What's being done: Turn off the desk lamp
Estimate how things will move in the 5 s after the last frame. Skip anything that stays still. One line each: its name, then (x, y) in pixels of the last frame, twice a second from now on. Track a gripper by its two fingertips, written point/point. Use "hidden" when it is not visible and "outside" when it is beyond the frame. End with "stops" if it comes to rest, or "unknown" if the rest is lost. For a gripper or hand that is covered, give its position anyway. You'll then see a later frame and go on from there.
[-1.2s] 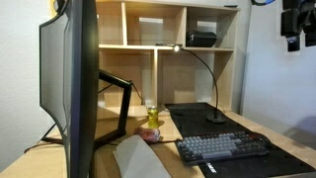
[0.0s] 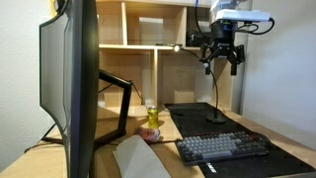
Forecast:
gripper: (232, 75)/(209, 74) (217, 95)/(195, 91) (214, 95)/(192, 91) (202, 100)/(186, 93) (197, 104)/(184, 97) (192, 106)/(182, 99) (185, 106)/(179, 99) (182, 104)/(180, 97) (178, 101)/(180, 94) (177, 100)/(180, 94) (180, 102)/(181, 97)

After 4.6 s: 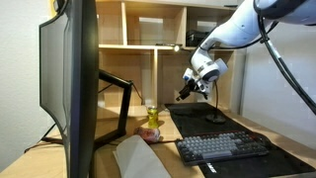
gripper: (178, 100)/(180, 94) (179, 102)/(181, 97) (182, 105)/(183, 100) (183, 106)/(184, 102) (183, 106)/(184, 102) (183, 107)/(185, 102) (181, 110)/(184, 105) (181, 111)/(183, 106) (179, 118)/(179, 112) (177, 119)/(177, 114) (176, 116)/(176, 115)

